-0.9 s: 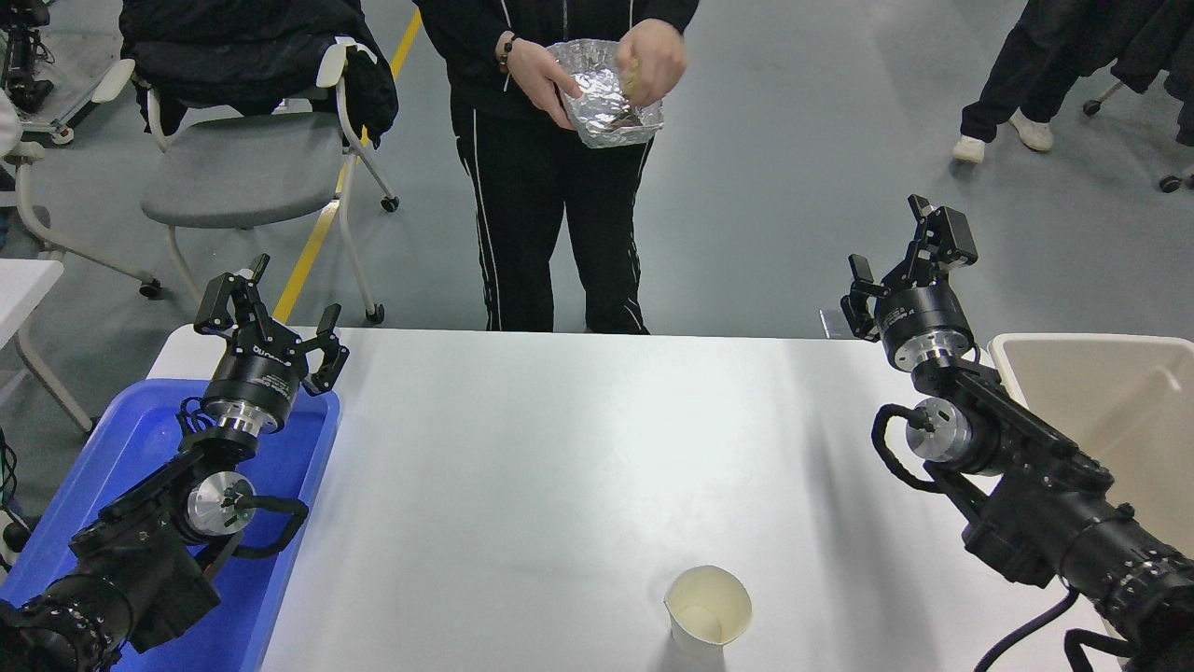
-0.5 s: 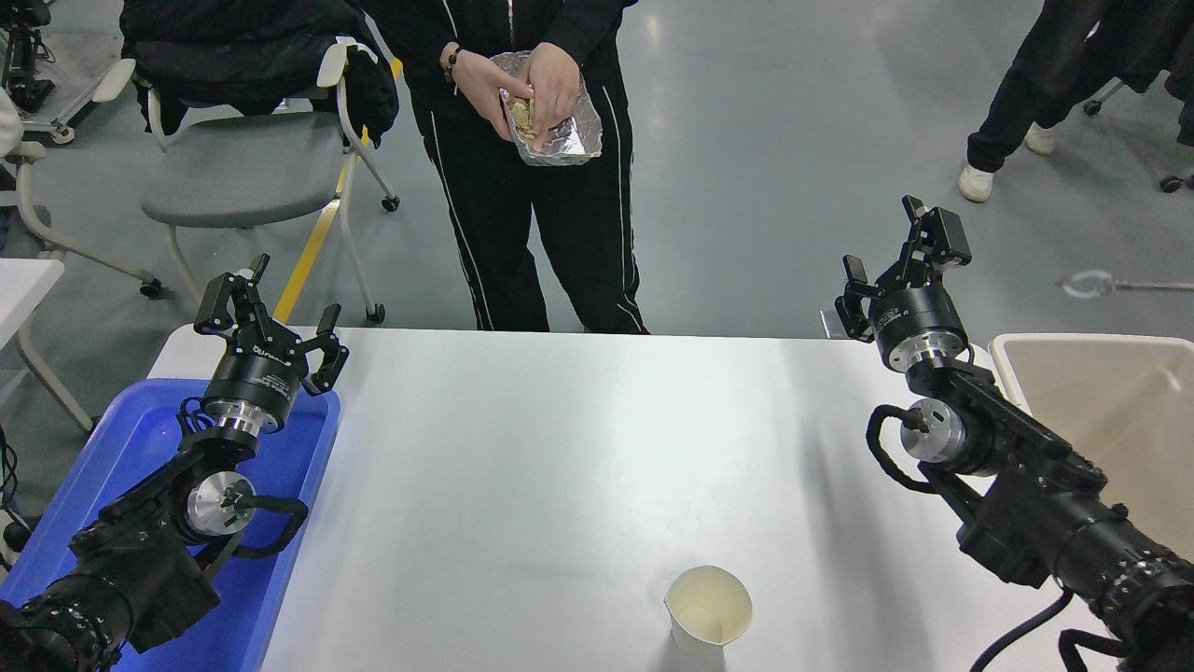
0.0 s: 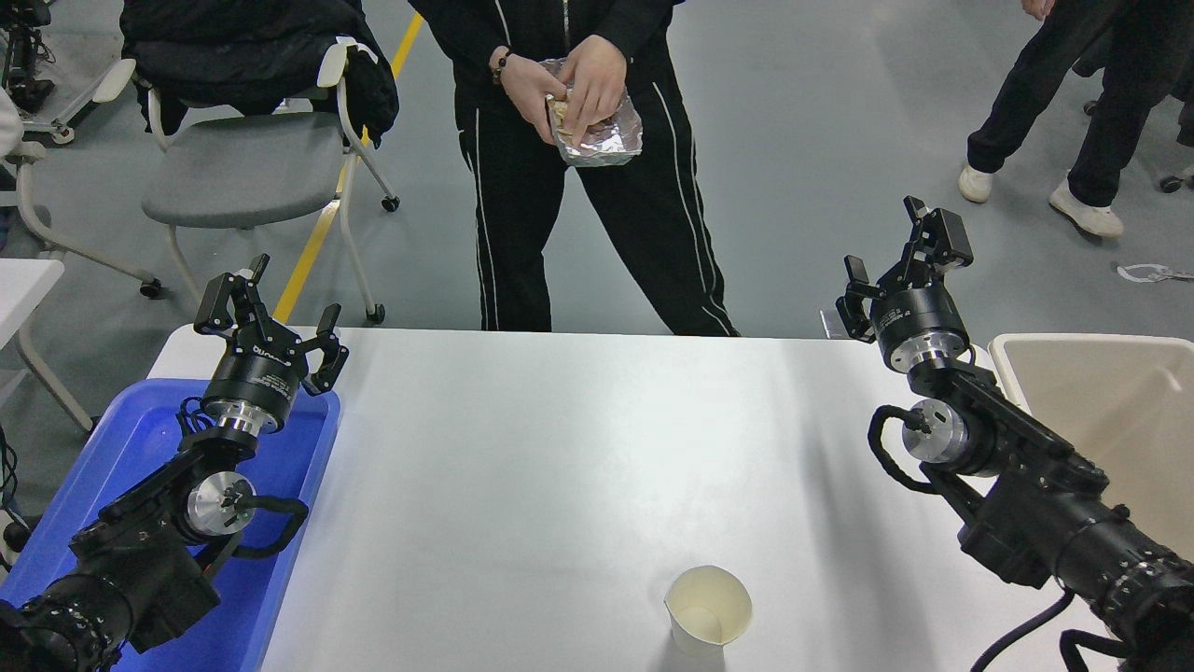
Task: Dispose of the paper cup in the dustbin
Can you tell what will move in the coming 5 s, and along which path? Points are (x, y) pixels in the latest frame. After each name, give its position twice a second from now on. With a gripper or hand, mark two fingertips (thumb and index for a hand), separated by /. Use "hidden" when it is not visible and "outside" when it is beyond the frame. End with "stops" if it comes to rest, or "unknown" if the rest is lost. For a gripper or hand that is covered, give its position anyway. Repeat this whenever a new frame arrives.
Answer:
white paper cup: (705, 614) (705, 614) (705, 614) (705, 614) (705, 614) (705, 614) (708, 614) (721, 615) (737, 614) (708, 574) (575, 478)
crumpled foil tray with food: (591, 116) (763, 105) (830, 97) (824, 106) (789, 112) (782, 110) (781, 106) (786, 105) (790, 103) (769, 110) (727, 125)
left hand: (565, 93)/(554, 138) (746, 82)/(720, 122) (813, 75)/(789, 118) (807, 86)/(783, 127) (769, 90)/(746, 133) (762, 88)/(739, 130) (760, 85)/(738, 127) (764, 83)/(742, 124) (769, 81)/(746, 122) (753, 81)/(727, 123) (705, 101)/(681, 146)
right hand: (563, 80)/(569, 129) (746, 77)/(737, 120) (810, 73)/(804, 112) (806, 80)/(796, 121) (769, 88)/(757, 127) (763, 87)/(750, 125) (762, 84)/(749, 122) (767, 83)/(756, 123) (772, 80)/(760, 120) (755, 84)/(739, 119) (707, 100)/(693, 137)
robot's right gripper: (914, 192)/(858, 246) (915, 183)/(857, 237) (797, 181)/(772, 244) (651, 280)/(698, 319) (717, 444)/(784, 417) (723, 533)/(783, 491) (706, 597)/(766, 559) (716, 624)/(746, 602) (754, 613)/(754, 613) (731, 575)/(731, 575) (586, 511)/(586, 511)

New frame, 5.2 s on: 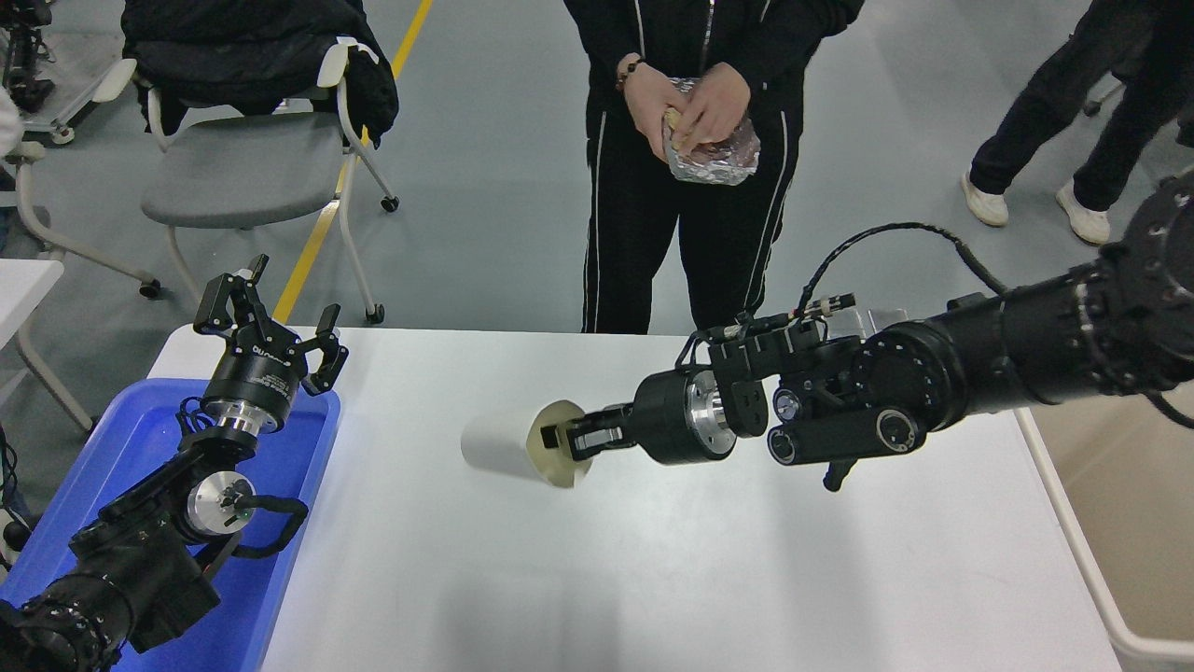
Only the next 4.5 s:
white paper cup: (526, 442) (591, 252) (931, 144) (1164, 269) hidden (1160, 492) (1121, 511) hidden hidden hidden
crumpled foil tray with food: (711, 131) (672, 136) (642, 136) (673, 148) (756, 157) (768, 160) (773, 164) (774, 165) (754, 180) (751, 210)
left hand: (687, 108)/(664, 155) (646, 110)/(625, 159) (618, 112)/(598, 159) (650, 116)/(624, 162) (737, 125)/(709, 168) (753, 126)/(723, 171) (759, 128)/(726, 175) (761, 133)/(726, 177) (747, 163)/(709, 188) (744, 196)/(705, 212)
right hand: (688, 106)/(675, 144) (650, 108)/(638, 149) (622, 108)/(609, 147) (654, 118)/(637, 157) (743, 125)/(722, 162) (759, 128)/(734, 165) (763, 130)/(739, 165) (769, 130)/(745, 163) (789, 138)/(775, 169) (925, 186)/(924, 210)
robot's right gripper: (545, 461)/(545, 461) (655, 205)/(655, 205) (929, 157)/(929, 157) outside outside (1178, 508)/(1178, 508) (1172, 468)/(1185, 542) (1165, 429)/(1173, 503) (1149, 251)/(1141, 325) (1093, 113)/(1046, 192)

